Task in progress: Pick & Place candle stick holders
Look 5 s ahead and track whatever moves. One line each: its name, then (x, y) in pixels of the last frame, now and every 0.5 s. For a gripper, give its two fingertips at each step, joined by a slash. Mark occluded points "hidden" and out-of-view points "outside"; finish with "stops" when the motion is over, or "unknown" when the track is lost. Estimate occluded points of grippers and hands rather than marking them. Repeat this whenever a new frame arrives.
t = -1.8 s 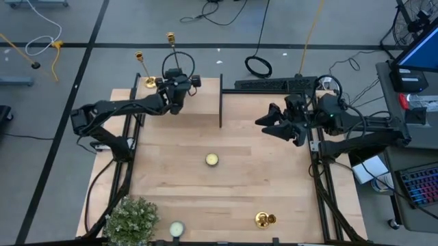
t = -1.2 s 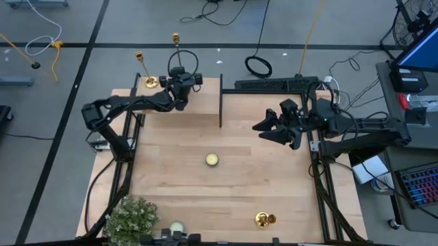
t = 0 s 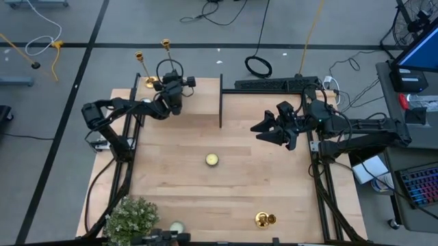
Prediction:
robot's left gripper: (175, 69)/(176, 69) (175, 69)/(176, 69) (175, 70)/(176, 70) (177, 70)/(179, 70) (178, 70)/(182, 70) (170, 66)/(174, 66) (173, 69)/(177, 69) (176, 69)/(180, 69) (175, 69)/(179, 69) (170, 70)/(181, 71) (175, 87)/(183, 88)

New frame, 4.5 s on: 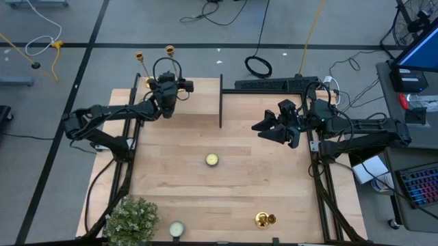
robot's left gripper: (170, 70)/(181, 71) (175, 87)/(183, 88) (181, 92)/(181, 92) (181, 85)/(181, 85) (183, 87)/(183, 87) (185, 90)/(185, 90) (184, 90)/(184, 90) (185, 92)/(185, 92) (182, 90)/(182, 90) stops

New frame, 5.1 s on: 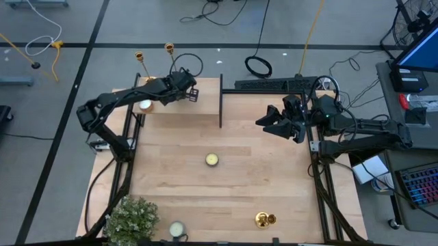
robot's left gripper: (182, 89)/(182, 89) (182, 95)/(182, 95) (175, 99)/(175, 99) (176, 129)/(176, 129) (169, 156)/(169, 156) (167, 157)/(167, 157) (168, 159)/(168, 159) (172, 166)/(172, 167) (176, 168)/(176, 168) stops
robot's right gripper: (263, 128)/(256, 123) (263, 128)/(256, 123) (264, 128)/(256, 122) (263, 111)/(257, 105) (264, 125)/(254, 118) (260, 184)/(251, 173) (289, 212)/(287, 207) (313, 229)/(320, 225) (281, 189)/(287, 189) (257, 155)/(260, 158) (251, 138)/(252, 139)

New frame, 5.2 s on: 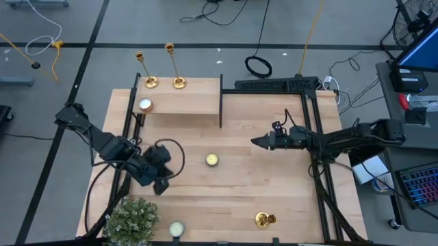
robot's left gripper: (174, 175)/(174, 176) (167, 210)/(165, 214) (185, 199)/(177, 213) (188, 215)/(196, 229) (180, 245)/outside (187, 239)/(204, 236) (173, 232)/(190, 229) (171, 235)/(188, 233) (166, 232)/(185, 230) stops
robot's right gripper: (250, 140)/(251, 141) (250, 140)/(251, 141) (250, 140)/(251, 140) (251, 144)/(251, 144) (254, 155)/(253, 155) stops

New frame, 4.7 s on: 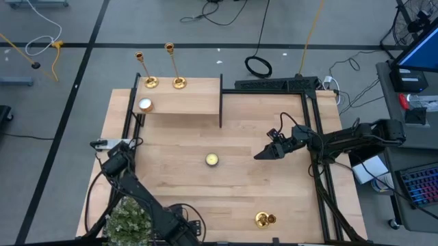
pale green candle: hidden hidden hidden hidden hidden hidden hidden (174, 117) (172, 106) stops
robot's left gripper: (166, 233)/(186, 231) (166, 230)/(186, 228) (166, 230)/(186, 228) (169, 232)/(187, 230) (172, 229)/(187, 227) (183, 196)/(198, 195) (172, 148)/(187, 149) (164, 117)/(178, 119) (165, 108)/(178, 110) (169, 109)/(181, 111) (169, 107)/(182, 110)

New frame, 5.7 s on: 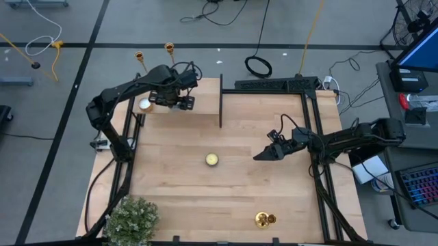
robot's left gripper: (166, 106)/(180, 109) (166, 107)/(180, 109) (167, 112)/(180, 114) (167, 111)/(181, 114) (168, 110)/(180, 113) (168, 109)/(181, 111) (169, 107)/(181, 110) (167, 107)/(184, 111) (165, 98)/(182, 102) (162, 97)/(178, 100) (186, 92)/(193, 93)

